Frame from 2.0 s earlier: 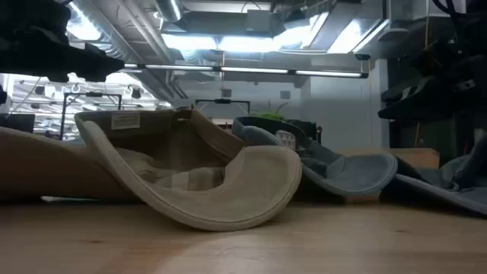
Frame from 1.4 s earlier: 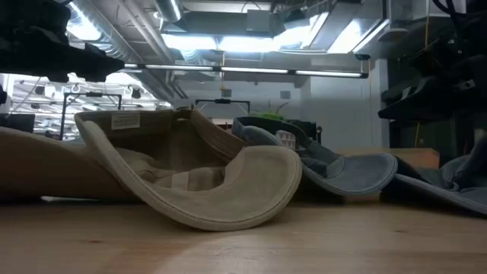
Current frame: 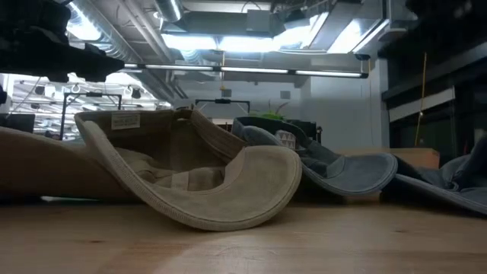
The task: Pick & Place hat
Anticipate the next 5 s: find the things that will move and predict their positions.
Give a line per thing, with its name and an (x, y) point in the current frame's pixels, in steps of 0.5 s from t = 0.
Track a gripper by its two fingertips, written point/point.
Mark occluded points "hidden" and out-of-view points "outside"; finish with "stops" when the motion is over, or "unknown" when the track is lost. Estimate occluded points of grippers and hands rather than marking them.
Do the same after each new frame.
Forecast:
blue denim cap: (314, 158) (314, 158) (314, 158) (314, 158) (314, 158) (314, 158) (314, 158) (301, 139) (266, 73) (229, 27) (199, 12)
grey-blue denim cap: (457, 177) (457, 177) (457, 177) (457, 177) (457, 177) (457, 177) (457, 177) (441, 178) stops
robot's left gripper: (124, 66)/(103, 61) (124, 66)/(103, 61) (124, 66)/(103, 61) (124, 66)/(103, 61) (124, 66)/(103, 61) (124, 66)/(103, 61) (124, 66)/(103, 61) (127, 68)/(109, 61) (133, 68)/(122, 67) (130, 30)/(116, 8) (131, 32)/(125, 7)
robot's right gripper: (380, 54)/(377, 57) (333, 11)/(331, 15) (275, 12)/(276, 19) (311, 69)/(311, 75) (320, 127)/(326, 133) (319, 151)/(323, 156) (317, 152)/(317, 152) (299, 102)/(299, 102) (274, 9)/(274, 9) outside outside

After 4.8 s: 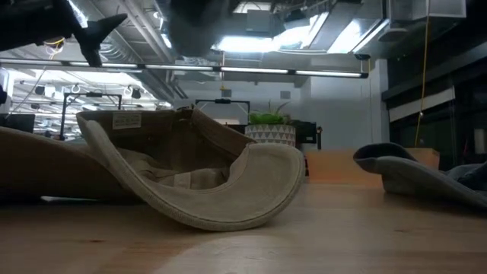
blue denim cap: (199, 14) (199, 10) (191, 3) (181, 0) (175, 2) (166, 2) (156, 1) (146, 0) hidden hidden hidden
robot's left gripper: (128, 16)/outside (136, 38)/(131, 13) (147, 46)/(148, 23) (162, 23)/outside (180, 23)/outside outside (173, 8)/(173, 8) outside outside outside outside

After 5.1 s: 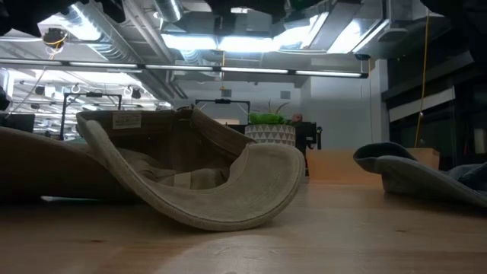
blue denim cap: hidden hidden hidden hidden (137, 0) (184, 16) (231, 30) (246, 37) (234, 46) (216, 40) (211, 29)
robot's left gripper: outside outside outside outside outside outside outside outside outside outside (200, 6)/(200, 3)
robot's right gripper: outside outside outside outside outside outside outside outside (244, 7)/(246, 10) outside/(230, 2) outside

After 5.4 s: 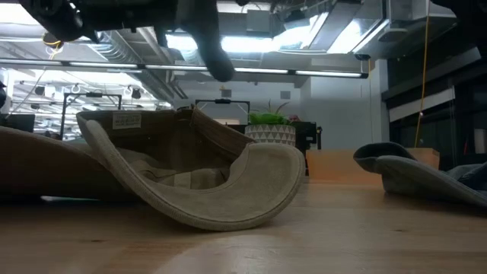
blue denim cap: (207, 21) (193, 27) (210, 33) (207, 26) (238, 25) (277, 35) (316, 60) (357, 92) (383, 115) (377, 131) (378, 142)
robot's left gripper: (203, 5)/(203, 2) (186, 7)/(186, 4) outside (199, 17)/(200, 15) outside outside outside outside outside outside outside
robot's right gripper: outside outside outside outside outside outside (313, 36)/(315, 37) (361, 51)/(363, 51) (373, 88)/(375, 88) (369, 98)/(371, 97) (359, 121)/(361, 120)

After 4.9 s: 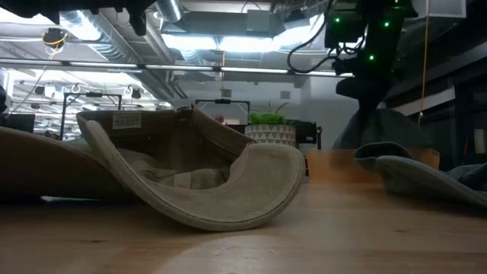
tan baseball cap: (193, 167) (193, 167) (193, 167) (193, 167) (193, 167) (193, 167) (193, 167) (195, 167) (199, 166) (181, 113) (158, 65)
robot's left gripper: outside outside outside outside (156, 17)/(156, 16) (160, 50)/(152, 31) (167, 102)/(159, 86) (163, 132)/(162, 124) (161, 115)/(161, 115) (179, 41)/(179, 41) outside
robot's right gripper: (364, 118)/(366, 117) (357, 128)/(366, 128) (345, 83)/(362, 86) (287, 15)/(300, 35) outside/(295, 8) outside outside outside outside/(331, 1) outside outside

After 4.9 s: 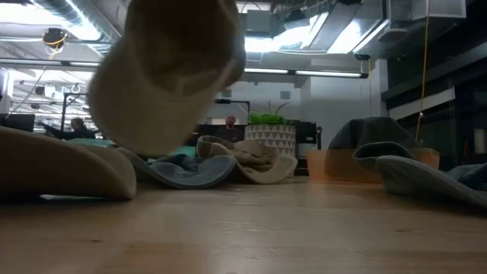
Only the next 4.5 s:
tan baseball cap: (167, 72) (132, 48) (139, 48) (144, 31) (135, 15) (139, 10) (186, 32) (204, 19) (228, 26) (234, 31)
robot's right gripper: outside outside/(269, 6) outside/(248, 28) outside/(219, 45) outside/(198, 13) outside outside outside outside outside

